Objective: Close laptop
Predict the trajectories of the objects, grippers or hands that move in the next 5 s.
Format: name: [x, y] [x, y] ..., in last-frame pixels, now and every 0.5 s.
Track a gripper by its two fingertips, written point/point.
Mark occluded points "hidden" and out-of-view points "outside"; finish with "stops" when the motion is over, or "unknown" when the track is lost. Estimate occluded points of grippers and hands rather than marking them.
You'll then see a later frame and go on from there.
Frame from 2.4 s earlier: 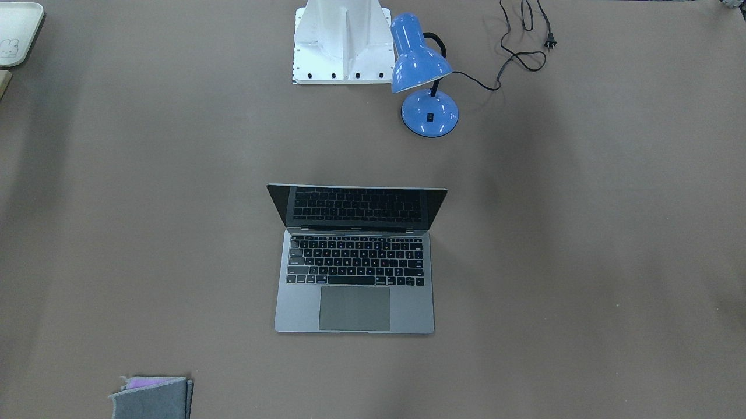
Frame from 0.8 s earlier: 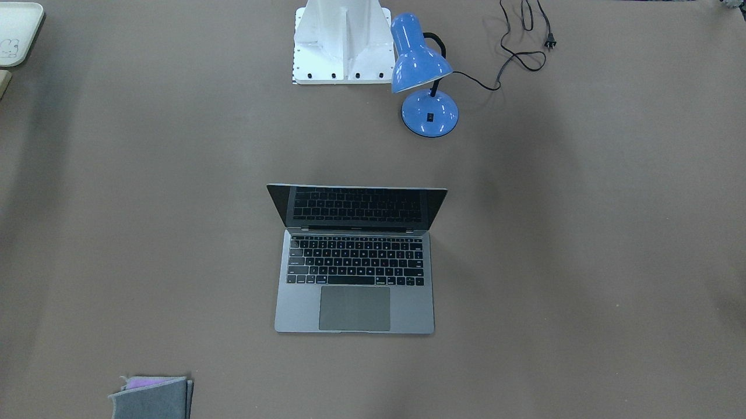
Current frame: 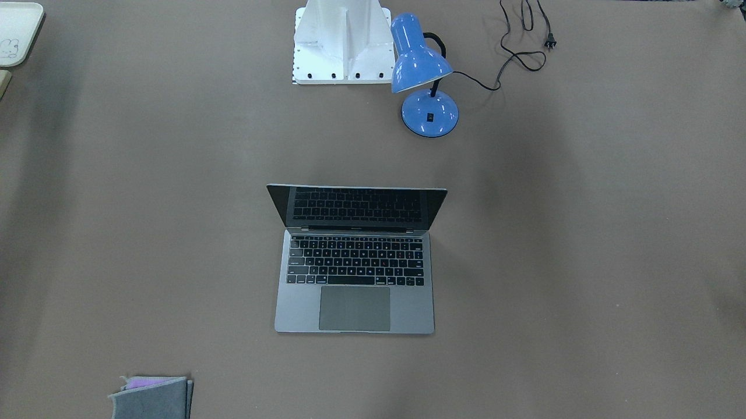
robot's left gripper: outside outside/[713, 173] [637, 187]/[594, 164] [546, 175]/[506, 154] [490, 164]/[451, 150] [449, 157]/[421, 149] [428, 154]/[426, 154] [420, 157]/[420, 157] [415, 164]/[415, 164] [414, 172]/[414, 172] [413, 184]/[413, 184]
robot's right gripper: outside outside [61, 144]/[12, 154] [154, 136]/[106, 136] [220, 122]/[171, 117] [248, 118]/[207, 113] [255, 124]/[245, 122] [264, 129]/[264, 129] [278, 148]/[278, 148] [284, 174]/[284, 174] [290, 184]/[290, 184]

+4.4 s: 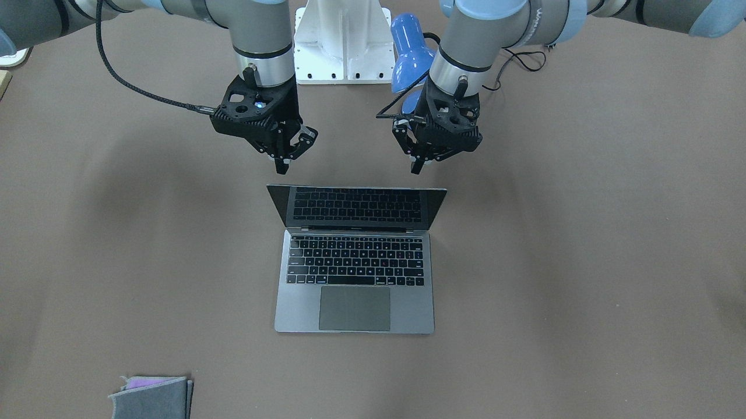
silver laptop: [356, 258] [356, 258] [356, 264] [356, 273] [355, 277] stops
robot's left gripper: [415, 171]/[415, 171] [413, 181]/[413, 181] [417, 203]/[417, 203] [419, 228]/[419, 228] [420, 248]/[420, 248] [418, 267]/[418, 267] [426, 293]/[426, 293] [429, 318]/[429, 318] [434, 329]/[434, 329] [430, 326]/[430, 326] [422, 325]/[422, 325]
robot's right gripper: [283, 171]/[283, 171] [289, 183]/[289, 183] [290, 202]/[290, 202] [290, 219]/[290, 219] [289, 242]/[289, 242] [296, 280]/[296, 280] [300, 300]/[300, 300] [298, 309]/[298, 309] [300, 318]/[300, 318] [303, 320]/[303, 320] [309, 321]/[309, 321]

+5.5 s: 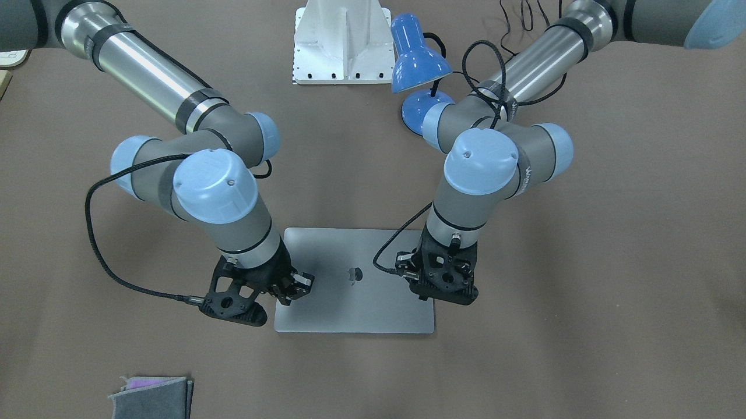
robot's left gripper: [422, 299]/[422, 298] [485, 246]/[458, 238] [648, 195]/[589, 177] outside/[736, 154] outside outside stops
robot's right gripper: [289, 301]/[289, 301] [217, 256]/[191, 256] [77, 192]/[18, 199] outside outside outside outside outside stops

